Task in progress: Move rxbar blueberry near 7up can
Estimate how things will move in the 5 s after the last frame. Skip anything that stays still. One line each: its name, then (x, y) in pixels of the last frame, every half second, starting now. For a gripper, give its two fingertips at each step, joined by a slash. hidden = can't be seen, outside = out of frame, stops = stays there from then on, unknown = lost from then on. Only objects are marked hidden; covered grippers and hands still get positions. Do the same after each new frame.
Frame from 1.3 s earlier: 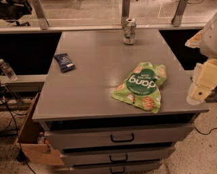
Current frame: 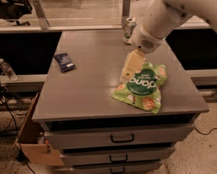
dark blue RXBAR blueberry bar: (64, 63) (64, 63) (64, 63) (64, 63) (64, 63) (64, 63) (64, 63) (65, 63) (66, 62) (70, 60) (83, 57)
robot gripper: (123, 81)/(130, 41) (95, 76)/(108, 41) (72, 68)/(88, 39) (67, 68)/(83, 41) (62, 69)/(78, 43) (57, 70)/(74, 45) (56, 72)/(72, 49) (56, 70)/(69, 54) (61, 67)/(68, 59) (68, 65)/(71, 59) (81, 61)/(84, 56)

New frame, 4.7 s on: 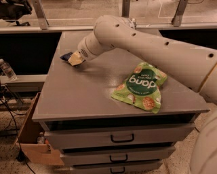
dark blue RXBAR blueberry bar: (73, 59) (89, 56) (93, 54) (99, 53) (107, 51) (113, 50) (117, 48) (120, 46) (123, 45) (124, 48) (124, 49)
robot gripper: (70, 63)/(74, 58) (87, 60)/(90, 55) (91, 59)/(94, 53) (97, 57)/(101, 52) (105, 54)/(108, 49) (111, 53)/(114, 48) (115, 52)/(117, 47) (119, 50)/(121, 45) (122, 49)/(124, 44) (121, 50)/(125, 43) (121, 52)/(128, 38)

